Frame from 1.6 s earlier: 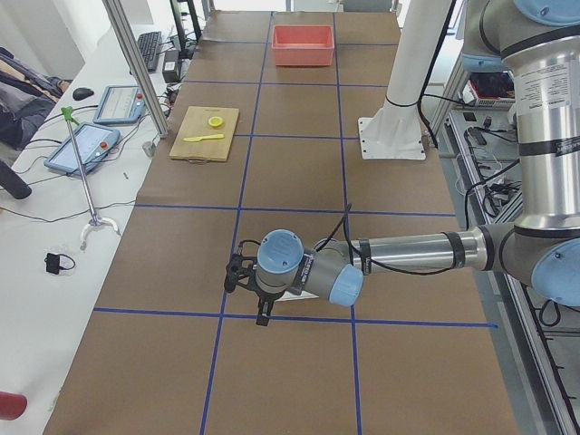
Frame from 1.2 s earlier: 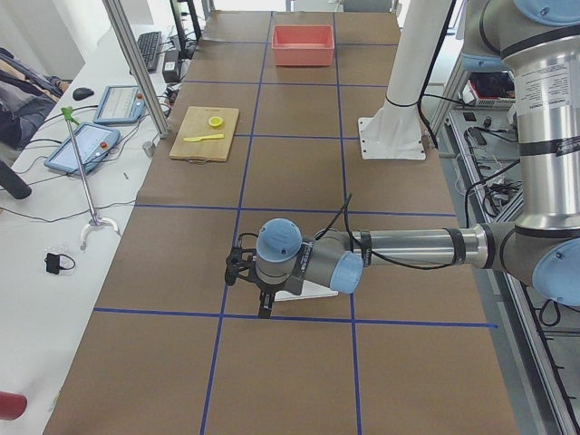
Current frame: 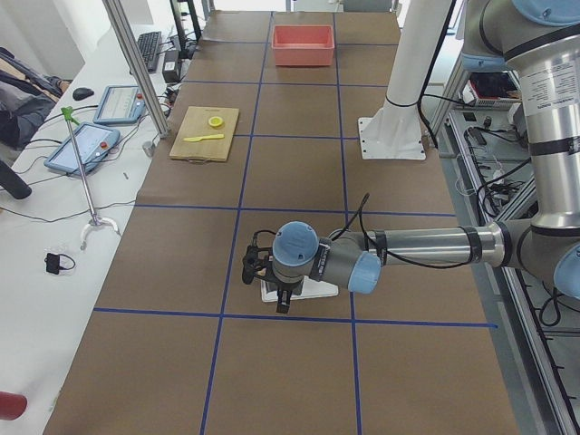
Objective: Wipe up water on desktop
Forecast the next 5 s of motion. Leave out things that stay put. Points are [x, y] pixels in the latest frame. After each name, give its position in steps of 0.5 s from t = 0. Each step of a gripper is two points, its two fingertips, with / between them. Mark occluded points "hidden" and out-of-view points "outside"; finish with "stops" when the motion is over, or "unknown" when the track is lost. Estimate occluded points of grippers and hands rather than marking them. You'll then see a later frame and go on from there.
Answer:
dark grey cloth: [285, 279] [285, 279] [285, 279] [285, 279] [285, 279] [285, 279] [285, 279] [285, 277] [285, 275] [275, 226] [275, 183]
robot's left gripper: [282, 303]/[287, 271] [283, 302]/[287, 270] [286, 289]/[284, 258] [288, 285]/[286, 257] [290, 282]/[288, 259] [290, 276]/[288, 265] [290, 274]/[289, 265] [291, 271]/[290, 267] [290, 264]/[290, 264] [284, 222]/[283, 221] [270, 141]/[270, 140]
robot's right gripper: [296, 1]/outside [296, 0]/outside [296, 2]/outside [297, 5]/outside [297, 6]/outside [297, 6]/[295, 0] [297, 6]/[295, 0] [297, 6]/[295, 0] [297, 6]/outside [290, 10]/[288, 4] [283, 27]/[282, 22]

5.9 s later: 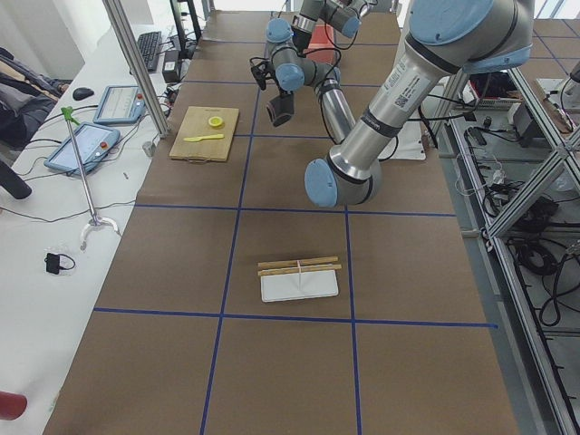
dark grey cloth: [280, 110] [284, 106] [286, 103] [289, 100] [291, 99] [294, 98] hidden hidden hidden hidden [306, 96]
robot's left gripper: [284, 98]/[283, 97] [288, 94]/[288, 93] [289, 89]/[289, 89] [292, 86]/[292, 86] [295, 83]/[295, 83] [295, 83]/[295, 83] [292, 84]/[289, 79] [281, 100]/[269, 81] [271, 113]/[259, 93] [255, 157]/[247, 134] [244, 204]/[243, 180]
robot's right gripper: [292, 79]/[286, 72] [300, 89]/[292, 82] [305, 96]/[298, 89] [306, 97]/[299, 89] [305, 96]/[298, 89] [303, 89]/[302, 88] [304, 87]/[304, 87] [307, 95]/[307, 94] [311, 102]/[311, 101] [306, 80]/[306, 80] [309, 98]/[309, 97]

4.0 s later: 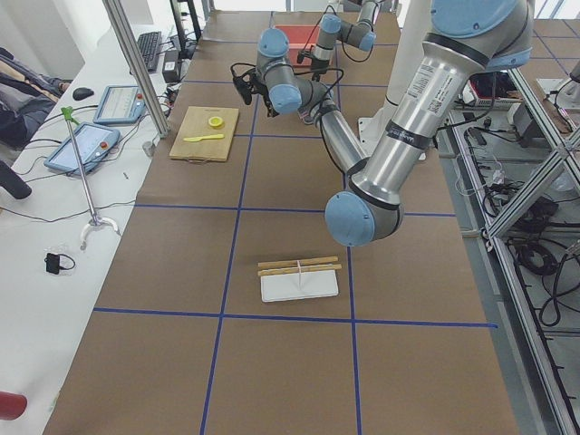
dark grey cloth: hidden hidden [306, 96] [305, 90] [304, 84] [306, 100] [309, 116] [307, 102] [306, 92] [306, 104] [307, 115]
robot's left gripper: [270, 115]/[258, 94] [254, 160]/[246, 137] [244, 206]/[243, 182] [243, 234]/[248, 208] [243, 242]/[249, 216] stops
robot's right gripper: [311, 100]/[311, 100] [306, 80]/[306, 79] [310, 99]/[310, 99] [312, 112]/[312, 111] [305, 79]/[305, 79] [306, 80]/[306, 80] [310, 110]/[310, 110] [308, 107]/[309, 106] [305, 80]/[306, 79] [307, 90]/[307, 90] [309, 116]/[309, 116]

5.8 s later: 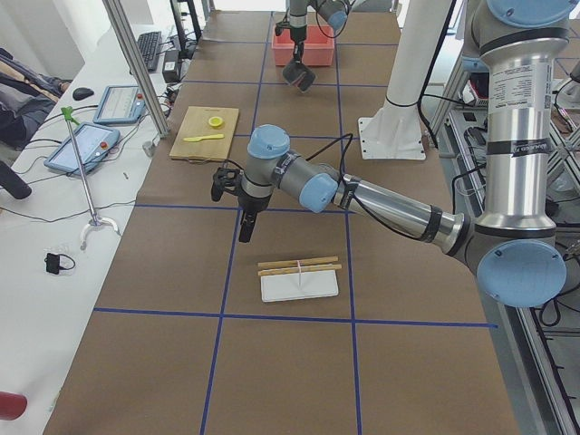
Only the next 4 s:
dark grey cloth: [298, 75] [298, 43] [297, 22] [298, 31] [298, 40] stops
robot's left gripper: [243, 240]/[249, 215] [243, 241]/[249, 215] [243, 240]/[249, 214] [245, 250]/[253, 225] [254, 278]/[265, 251] [277, 293]/[285, 264] [279, 303]/[287, 273] stops
robot's right gripper: [299, 67]/[300, 67] [297, 25]/[297, 25] [301, 13]/[301, 12] stops

